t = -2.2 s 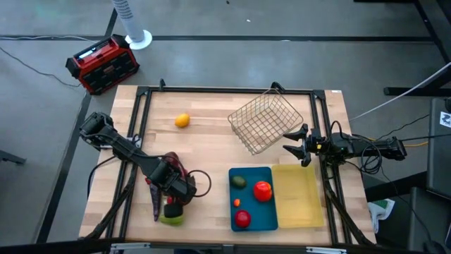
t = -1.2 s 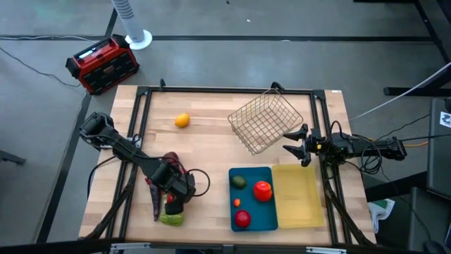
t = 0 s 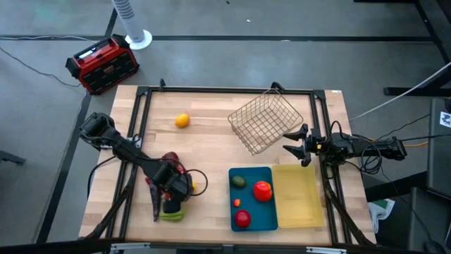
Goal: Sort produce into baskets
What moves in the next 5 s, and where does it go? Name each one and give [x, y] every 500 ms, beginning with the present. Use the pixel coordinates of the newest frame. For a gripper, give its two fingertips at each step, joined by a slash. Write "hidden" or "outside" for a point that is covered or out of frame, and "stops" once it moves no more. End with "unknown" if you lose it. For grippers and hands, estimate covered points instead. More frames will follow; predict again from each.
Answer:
red bell pepper: [173, 193] [189, 188] [227, 155] [248, 127] [248, 132] [264, 120] [276, 119] stops
robot's left gripper: [175, 186]/[176, 200] [188, 180]/[190, 194] [233, 148]/[235, 162] [244, 114]/[249, 127] [247, 115]/[254, 128] [234, 113]/[240, 128] [176, 144]/[185, 158] [159, 159]/[171, 173] [154, 170]/[165, 184] [159, 187]/[171, 200] [161, 191]/[173, 204]

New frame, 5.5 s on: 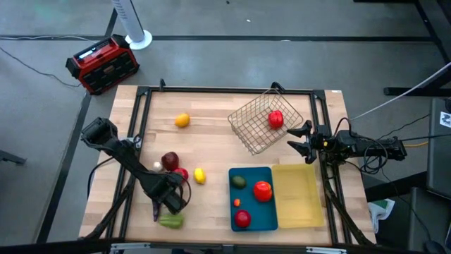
robot's left gripper: [162, 189]/[173, 201] [162, 189]/[171, 200] [163, 190]/[170, 199] [166, 191]/[171, 197] [174, 192]/[177, 196] [174, 198]/[175, 201] [171, 196]/[175, 202] [173, 199]/[174, 199] [191, 197]/[191, 197] [231, 175]/[231, 175] [258, 146]/[258, 146]
robot's right gripper: [288, 141]/[287, 131] [288, 142]/[287, 131] [288, 142]/[287, 131] [288, 142]/[287, 131] [287, 142]/[287, 131] [287, 142]/[287, 131] [287, 142]/[287, 131] [287, 142]/[287, 131] [287, 142]/[287, 131] [287, 142]/[287, 132] [288, 143]/[284, 141]

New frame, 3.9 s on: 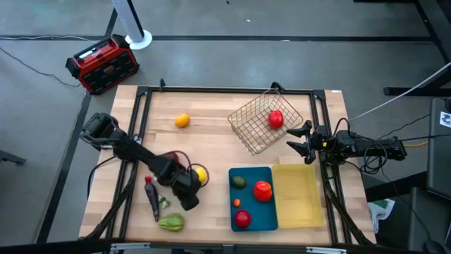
small red and white radish: hidden hidden [263, 145] [274, 149] [277, 150] [278, 150] [278, 150] [277, 150] [277, 149] [280, 162] [283, 173]
robot's left gripper: [187, 199]/[187, 199] [220, 185]/[220, 185] [254, 148]/[254, 148] [272, 147]/[272, 148] [276, 149]/[276, 149] [276, 149]/[276, 150] [276, 149]/[276, 150] [275, 149]/[275, 151] stops
robot's right gripper: [287, 142]/[287, 131] [287, 142]/[287, 131] [288, 142]/[284, 139] [287, 144]/[283, 144] [283, 146]/[281, 146] [281, 148]/[279, 148] [277, 150]/[275, 150] [275, 151]/[275, 151] [275, 151]/[275, 151] [280, 167]/[279, 166] [284, 176]/[283, 175]

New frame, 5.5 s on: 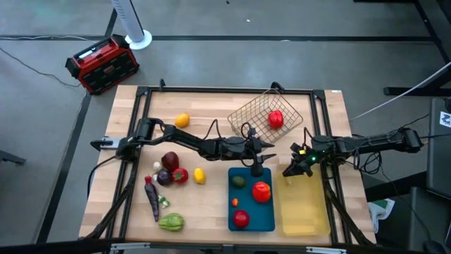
robot's left gripper: [274, 147]/[276, 154] [261, 149]/[262, 156] [204, 181]/[206, 187] [173, 201]/[178, 207] [167, 204]/[173, 209] [165, 204]/[171, 208] [161, 205]/[167, 209] [163, 203]/[169, 207] [170, 202]/[173, 205] [183, 193]/[187, 196] [230, 174]/[232, 176]
robot's right gripper: [283, 176]/[283, 174] [283, 172]/[282, 171] [283, 171]/[280, 169] [282, 168]/[277, 164] [282, 168]/[277, 164] [282, 168]/[277, 164] [282, 168]/[277, 164] [282, 168]/[277, 164] [282, 168]/[277, 164] [282, 168]/[277, 164] [278, 162]/[275, 157]

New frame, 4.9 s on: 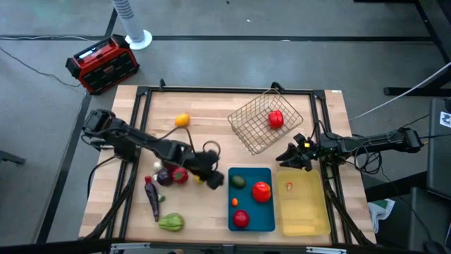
small pale green vegetable: hidden [253, 143] [264, 145] [274, 146] [276, 146] [276, 146] [276, 146] [277, 152] [282, 166] [286, 180] [286, 183]
robot's left gripper: [221, 182]/[223, 184] [247, 144]/[248, 147] [265, 144]/[267, 148] [277, 146]/[278, 150] [277, 145]/[278, 149] [276, 145]/[278, 149] [276, 145]/[278, 149] [275, 143]/[278, 151] [276, 151]/[277, 161] [272, 150]/[274, 160] [244, 150]/[246, 160]
robot's right gripper: [279, 164]/[276, 159] [277, 158]/[275, 153] [281, 152]/[276, 148] [281, 151]/[276, 147] [281, 152]/[276, 147] [280, 152]/[276, 148] [279, 151]/[277, 149] [278, 153]/[278, 152] [285, 171]/[284, 170] [292, 185]/[291, 184] [292, 185]/[291, 185]

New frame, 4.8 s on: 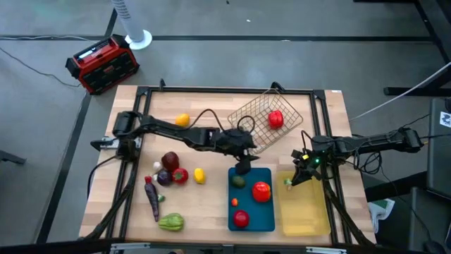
robot's left gripper: [257, 148]/[259, 158] [221, 156]/[223, 166] [206, 164]/[202, 173] [207, 165]/[204, 175] [207, 166]/[203, 176] [215, 158]/[213, 169] [213, 161]/[211, 171] [202, 170]/[194, 177] [204, 174]/[196, 179] [206, 174]/[198, 180] [205, 173]/[200, 179]

